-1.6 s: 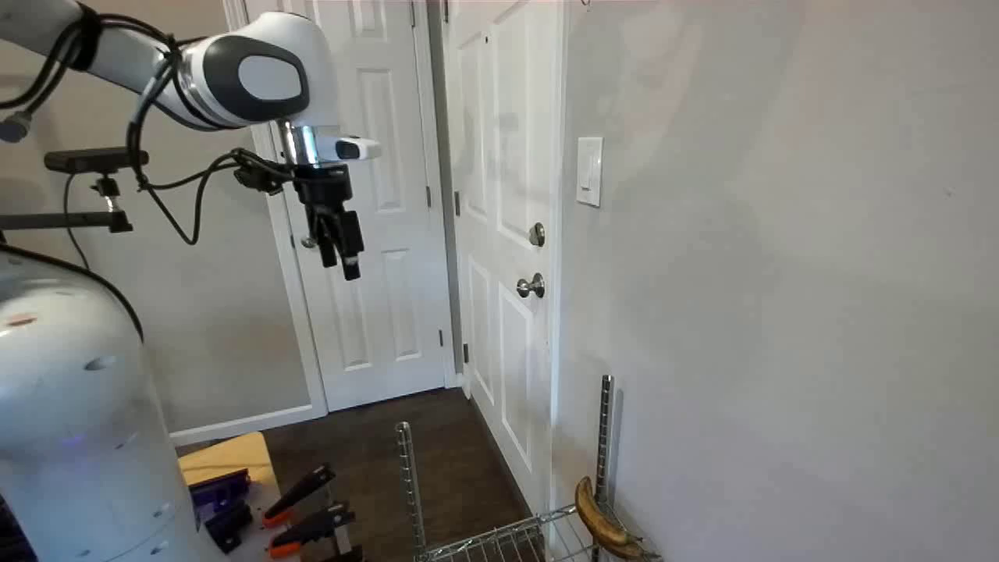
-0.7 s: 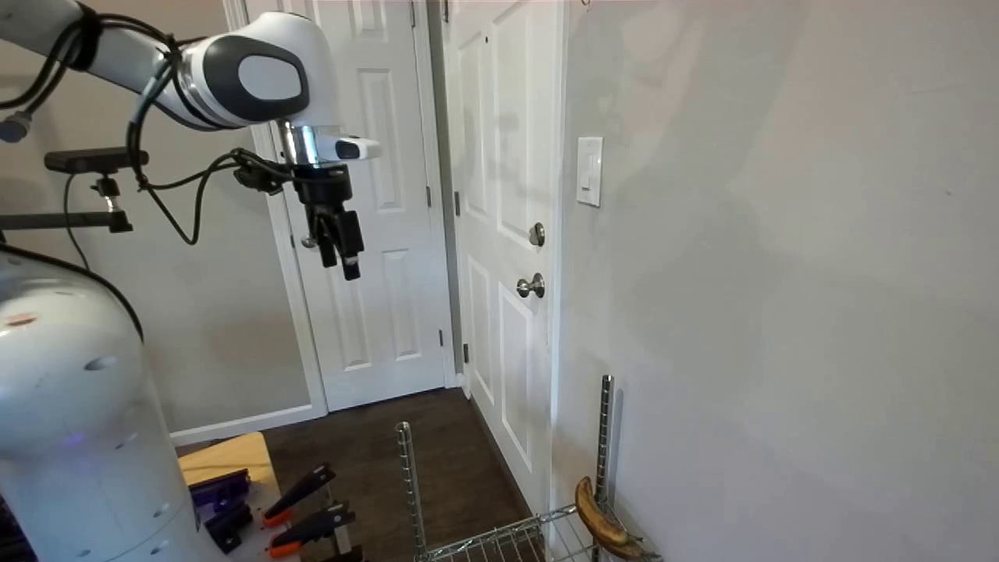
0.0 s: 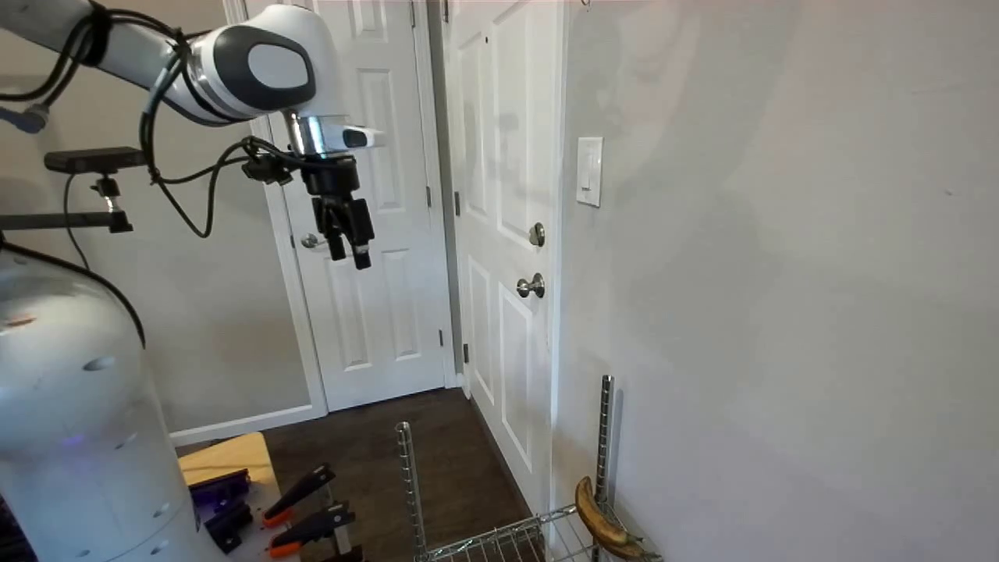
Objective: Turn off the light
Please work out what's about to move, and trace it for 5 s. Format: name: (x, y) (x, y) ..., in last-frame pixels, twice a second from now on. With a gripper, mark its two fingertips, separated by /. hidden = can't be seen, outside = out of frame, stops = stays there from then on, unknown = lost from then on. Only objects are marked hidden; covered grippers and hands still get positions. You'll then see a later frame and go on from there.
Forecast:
gripper: (365, 268)/(343, 260) (390, 250)/(366, 248) (419, 235)/(392, 238) (450, 219)/(419, 227) (484, 198)/(451, 214) (514, 192)/(479, 210) (531, 183)/(497, 205) (544, 178)/(511, 202) (543, 178)/(510, 202) (545, 182)/(512, 206) (557, 185)/(523, 208)

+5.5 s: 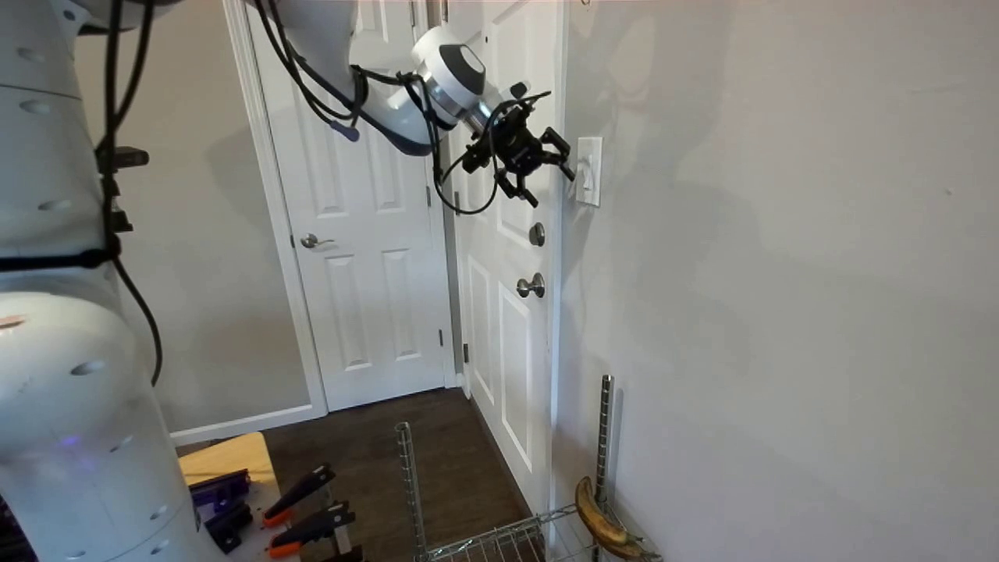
gripper: (573, 180)/(539, 205) (581, 183)/(547, 207) (584, 184)/(551, 207) (591, 197)/(557, 219) (591, 198)/(557, 220) (590, 197)/(556, 219) (576, 188)/(543, 211) (576, 184)/(543, 208) (581, 178)/(549, 205) (593, 186)/(560, 211) (592, 187)/(559, 212)

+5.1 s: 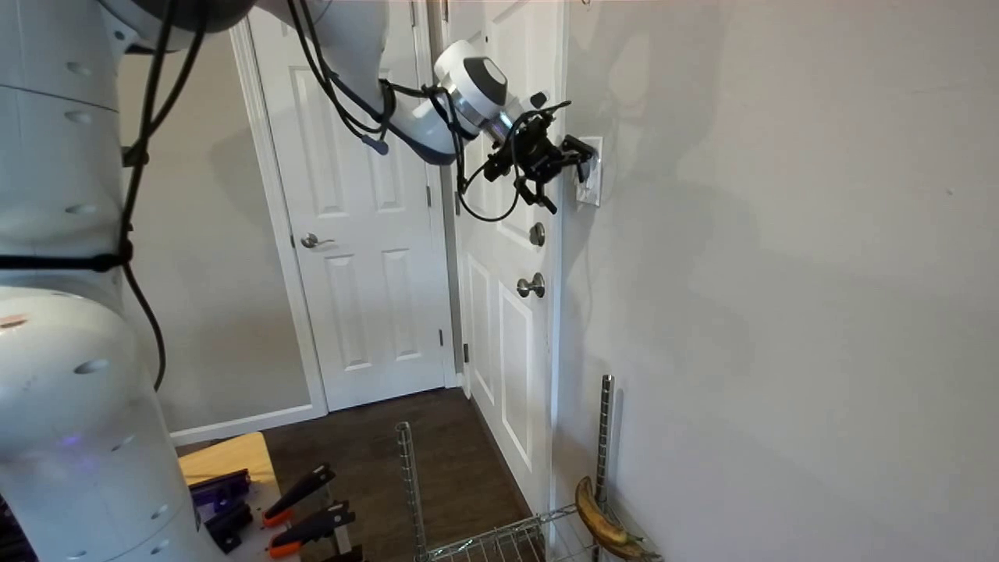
gripper: (592, 187)/(558, 211) (581, 191)/(547, 212) (565, 186)/(532, 208) (557, 185)/(523, 208) (561, 184)/(527, 207) (569, 184)/(536, 207) (581, 181)/(547, 207) (581, 182)/(548, 208) (575, 190)/(541, 213) (582, 187)/(548, 212) (587, 186)/(553, 212)

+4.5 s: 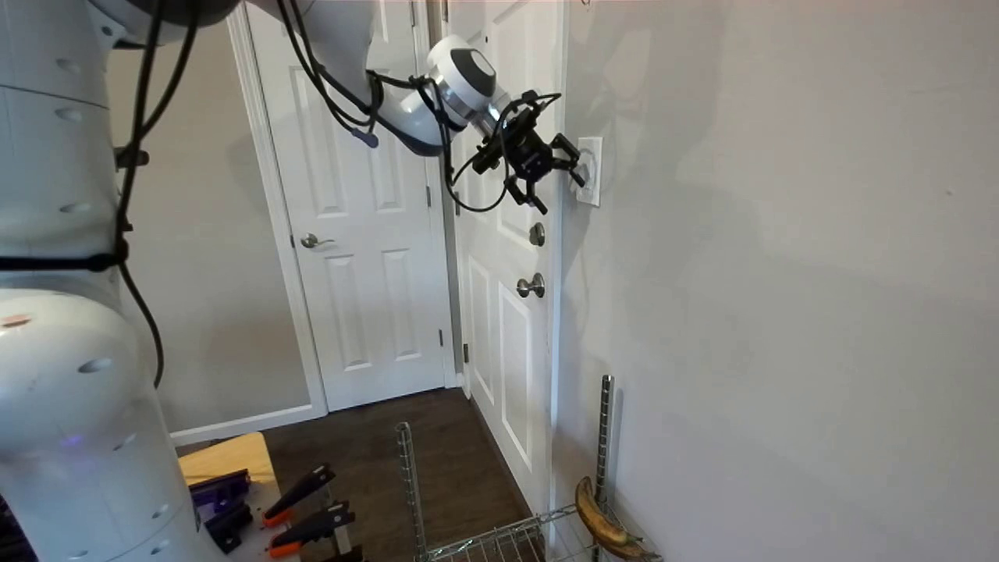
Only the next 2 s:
gripper: (583, 186)/(549, 212) (587, 186)/(553, 212) (581, 186)/(547, 211) (551, 187)/(517, 209) (523, 191)/(491, 209)

